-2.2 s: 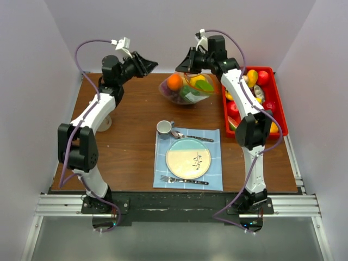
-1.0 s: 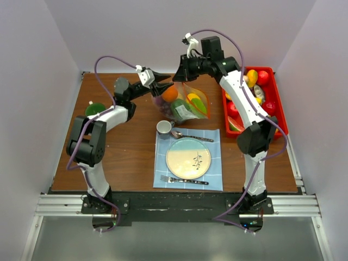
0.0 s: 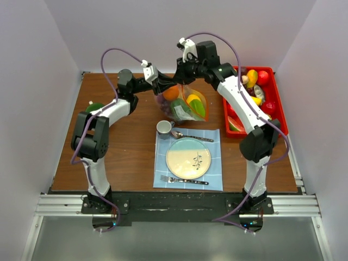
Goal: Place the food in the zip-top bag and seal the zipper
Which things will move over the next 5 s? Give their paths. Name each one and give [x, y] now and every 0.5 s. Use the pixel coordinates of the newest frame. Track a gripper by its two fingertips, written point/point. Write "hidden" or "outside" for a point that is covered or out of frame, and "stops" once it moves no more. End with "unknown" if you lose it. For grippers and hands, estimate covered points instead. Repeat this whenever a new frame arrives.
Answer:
robot's left gripper: [176, 81]/[177, 83] [177, 82]/[177, 82] [177, 82]/[177, 82] [177, 81]/[177, 81] [176, 80]/[176, 80] [176, 80]/[176, 80] [174, 77]/[176, 80] [170, 70]/[172, 76] [173, 73]/[174, 79] [174, 78]/[174, 82] [174, 82]/[174, 82]
robot's right gripper: [173, 80]/[174, 79] [173, 79]/[175, 78] [171, 79]/[179, 74] [181, 78]/[190, 72] [180, 86]/[190, 79] [182, 85]/[186, 82] [180, 80]/[180, 80] [182, 84]/[182, 84] [179, 84]/[179, 84] [178, 85]/[178, 85] [175, 86]/[180, 82]

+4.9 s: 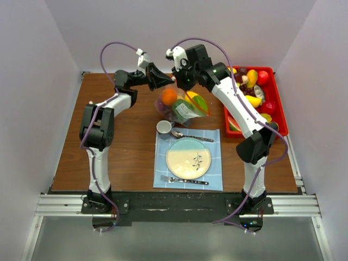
clear zip-top bag of toy food with orange zipper: [181, 104] [180, 105] [180, 105] [180, 105] [179, 105] [178, 104] [180, 103] [186, 97] [185, 96] [181, 99] [180, 101]
robot's left gripper: [174, 81]/[174, 81] [174, 82]/[174, 82] [174, 83]/[174, 83] [173, 82]/[173, 82] [173, 83]/[173, 83] [173, 83]/[173, 83] [173, 83]/[173, 83] [170, 79]/[170, 79] [168, 77]/[168, 77] [167, 79]/[167, 79] [167, 81]/[167, 81]
robot's right gripper: [178, 85]/[178, 85] [181, 85]/[192, 79] [210, 110]/[218, 114] [210, 105]/[216, 110] [207, 106]/[213, 109] [204, 111]/[210, 113] [205, 110]/[205, 110] [212, 83]/[212, 83] [210, 101]/[210, 101] [199, 87]/[204, 85] [166, 72]/[169, 69]

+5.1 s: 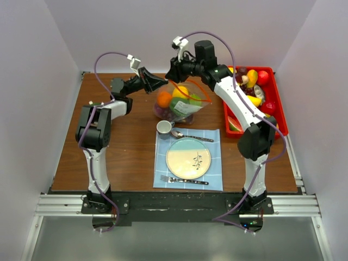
clear zip-top bag of toy food with orange zipper: [180, 101] [180, 101] [179, 101] [179, 101] [179, 101] [179, 101] [177, 100] [176, 98] [174, 96] [172, 94] [178, 90]
robot's left gripper: [167, 81]/[167, 81] [168, 83]/[168, 83] [168, 83]/[168, 83] [168, 83]/[168, 83] [168, 83]/[168, 83] [167, 82]/[167, 82] [166, 83]/[166, 83] [164, 77]/[164, 77] [153, 67]/[153, 67] [150, 67]/[150, 67] [145, 62]/[150, 63]
robot's right gripper: [165, 76]/[168, 74] [163, 75]/[166, 71] [163, 79]/[166, 75] [163, 80]/[166, 76] [163, 81]/[166, 77] [165, 80]/[166, 79] [170, 83]/[171, 82] [179, 87]/[180, 86] [192, 91]/[193, 90] [199, 92]/[200, 92] [201, 82]/[202, 82]

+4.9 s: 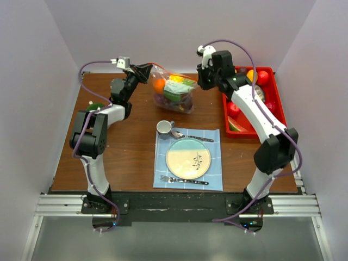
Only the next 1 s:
clear zip-top bag of toy food with orange zipper: [173, 90] [189, 90] [200, 92]
robot's left gripper: [149, 64]/[151, 64] [141, 65]/[155, 64] [159, 89]/[174, 89]
robot's right gripper: [200, 82]/[201, 82] [218, 96]/[219, 96] [216, 95]/[235, 98]

